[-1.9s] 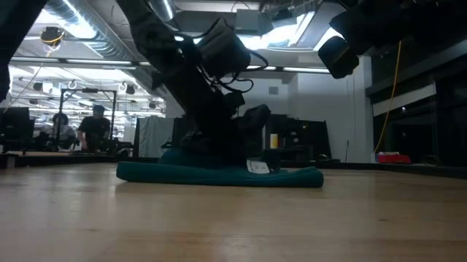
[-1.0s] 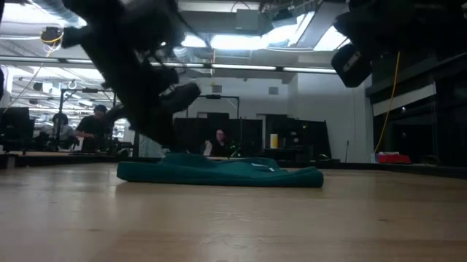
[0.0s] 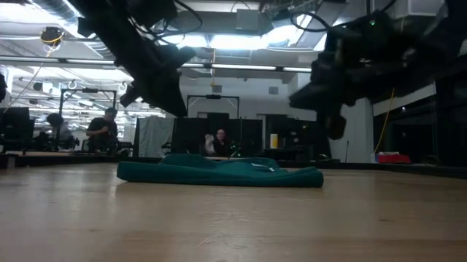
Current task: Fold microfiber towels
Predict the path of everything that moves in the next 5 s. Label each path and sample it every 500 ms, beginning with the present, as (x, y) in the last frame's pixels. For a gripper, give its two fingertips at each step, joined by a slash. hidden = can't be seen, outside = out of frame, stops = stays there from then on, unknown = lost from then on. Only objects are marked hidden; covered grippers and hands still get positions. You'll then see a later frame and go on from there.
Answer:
teal microfiber towel: (217, 171) (217, 171) (217, 171) (217, 171) (215, 171) (212, 172) (207, 172) stops
robot's left gripper: (184, 117)/(186, 116) (181, 115)/(181, 115) (178, 111)/(178, 111) (177, 108)/(178, 108) (181, 104)/(182, 104) (181, 104)/(182, 104) (181, 104)/(181, 104) (179, 102)/(180, 101) (167, 107)/(167, 107) (168, 106)/(168, 106) (173, 102)/(173, 102)
robot's right gripper: (288, 101)/(288, 106) (269, 135)/(271, 142) (273, 149)/(281, 158) (272, 150)/(280, 158) (265, 160)/(273, 169) (260, 155)/(266, 161) (250, 165)/(256, 171) (258, 170)/(259, 170) (243, 150)/(249, 155) (247, 155)/(254, 161) (254, 164)/(262, 169)

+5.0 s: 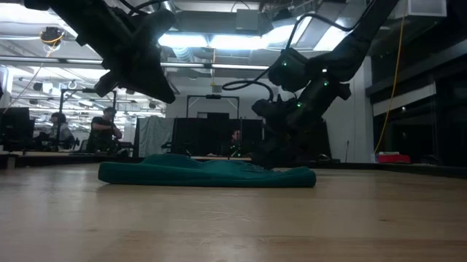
teal microfiber towel: (204, 172) (196, 172) (197, 173) (210, 174) (224, 175) (235, 175) (235, 175) (235, 175) (235, 175) (235, 175) (255, 172)
robot's left gripper: (173, 102)/(173, 102) (174, 101)/(174, 101) (168, 105)/(168, 105) (162, 108)/(162, 108) (159, 110)/(159, 109) (166, 119)/(172, 115) (200, 162)/(206, 159) (194, 159)/(200, 156) (157, 142)/(165, 135) (132, 156)/(141, 152) (142, 176)/(149, 173)
robot's right gripper: (254, 164)/(262, 169) (250, 166)/(255, 170) (261, 174)/(261, 174) (279, 160)/(279, 160) (300, 161)/(300, 161) (309, 132)/(316, 136) (337, 122)/(343, 128) (356, 111)/(359, 116) (362, 102)/(366, 111) (362, 69)/(365, 79) (374, 60)/(375, 68)

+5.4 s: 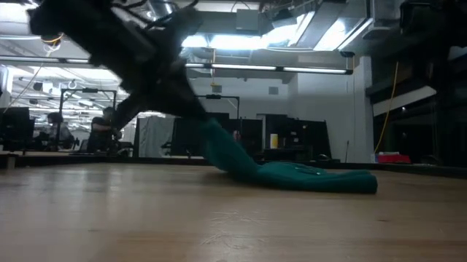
teal microfiber towel: (276, 169) (313, 162) (353, 159) (371, 158) (387, 155) (390, 156) (398, 150) (396, 159) (394, 167) (377, 169) (356, 169)
robot's left gripper: (205, 121)/(205, 121) (319, 124)/(319, 124) (386, 102)/(386, 102) (395, 90)/(395, 90) (434, 112)/(434, 112) (417, 113)/(417, 113) (421, 102)/(421, 102) (396, 99)/(398, 93) (366, 129)/(367, 128) (336, 169)/(336, 169) (307, 192)/(307, 192)
robot's right gripper: (381, 60)/(381, 61) (384, 50)/(384, 51) (389, 45)/(389, 47) (384, 41)/(384, 42) (383, 13)/(382, 19) outside outside outside outside outside outside

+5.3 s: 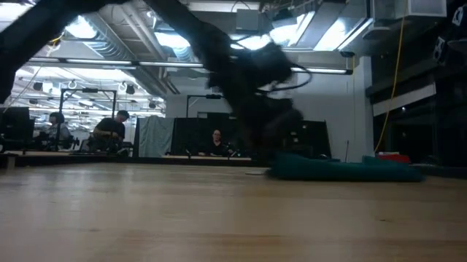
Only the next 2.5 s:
teal microfiber towel: (343, 169) (304, 168) (265, 167) (233, 167) stops
robot's left gripper: (276, 193)/(276, 193) (218, 115)/(218, 115) (196, 74)/(196, 74) (149, 86)/(149, 86) (129, 75)/(129, 75) (130, 69)/(129, 68)
robot's right gripper: outside outside outside outside (424, 32)/(423, 32) (415, 58)/(415, 59)

